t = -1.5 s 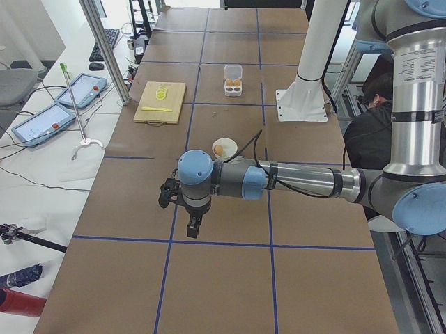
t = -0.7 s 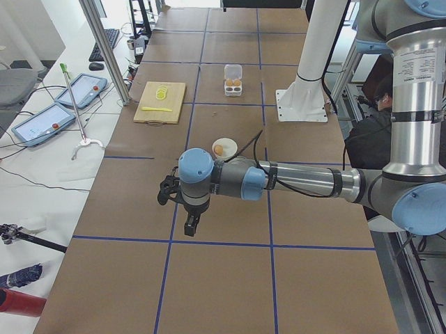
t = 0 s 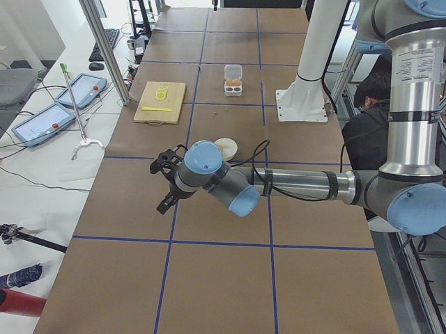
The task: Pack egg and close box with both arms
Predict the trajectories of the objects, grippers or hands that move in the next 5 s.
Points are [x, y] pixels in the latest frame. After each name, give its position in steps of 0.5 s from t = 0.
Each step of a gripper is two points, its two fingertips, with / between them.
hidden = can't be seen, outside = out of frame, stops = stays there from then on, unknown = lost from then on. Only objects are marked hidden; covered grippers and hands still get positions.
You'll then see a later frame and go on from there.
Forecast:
robot's left gripper: [165, 209]/[182, 191] [159, 195]/[178, 178] [171, 167]/[188, 153] [190, 147]/[206, 138] [200, 143]/[217, 137] [206, 146]/[222, 141] [208, 148]/[224, 143] [212, 150]/[227, 145] stops

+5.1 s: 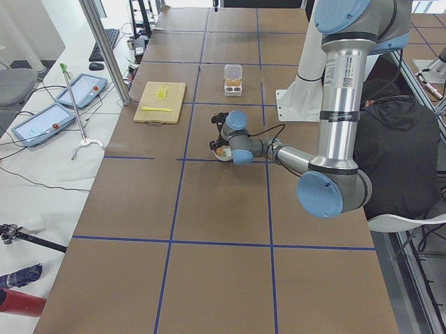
brown egg: [219, 150] [219, 150] [220, 151] [221, 150] [223, 149] [224, 148] [226, 145] [227, 142] hidden hidden hidden
robot's left gripper: [215, 149]/[228, 145] [215, 151]/[228, 147] [215, 152]/[228, 148] [217, 151]/[230, 147] [218, 150]/[229, 146] [219, 149]/[228, 146] [220, 145]/[228, 143] [224, 139]/[232, 137] [220, 131]/[229, 128] [218, 113]/[226, 109] [225, 90]/[232, 86]

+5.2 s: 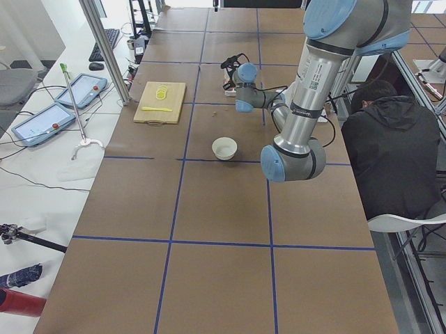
robot's left gripper: [228, 86]/[234, 82] [233, 86]/[239, 82] [234, 83]/[241, 79] [232, 83]/[239, 80] [231, 83]/[238, 81] [231, 84]/[237, 81] [231, 84]/[237, 81] [234, 84]/[240, 82] [234, 84]/[241, 81] [233, 82]/[241, 78] [224, 78]/[237, 73]

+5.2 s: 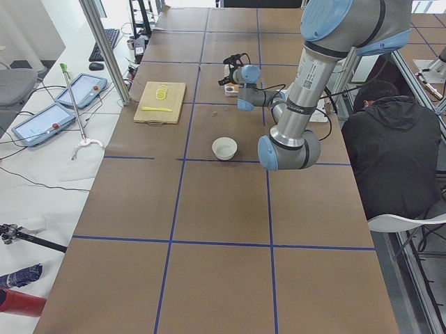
robot's left gripper: [221, 81]/[234, 76] [208, 100]/[222, 92] [188, 121]/[200, 111] [179, 169]/[187, 154] [190, 211]/[194, 189] [196, 229]/[202, 206] stops
robot's right gripper: [217, 8]/[217, 3] [218, 8]/[218, 4] [219, 9]/[219, 4] [216, 7]/[215, 3] [213, 6]/[212, 1] [211, 11]/[210, 6] [214, 24]/[214, 20] [221, 43]/[222, 37] [228, 61]/[229, 55] [232, 73]/[233, 68] [226, 66]/[228, 59]

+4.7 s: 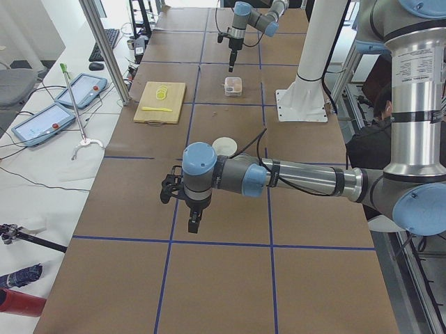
robot's left gripper: [195, 229]/[200, 206] [196, 230]/[201, 207] [197, 231]/[202, 208] [197, 232]/[202, 208] [200, 237]/[207, 213] [203, 240]/[210, 216] stops
robot's right gripper: [230, 72]/[232, 67] [224, 61]/[225, 53] [218, 34]/[217, 26] [225, 10]/[222, 3] [232, 5]/outside stops

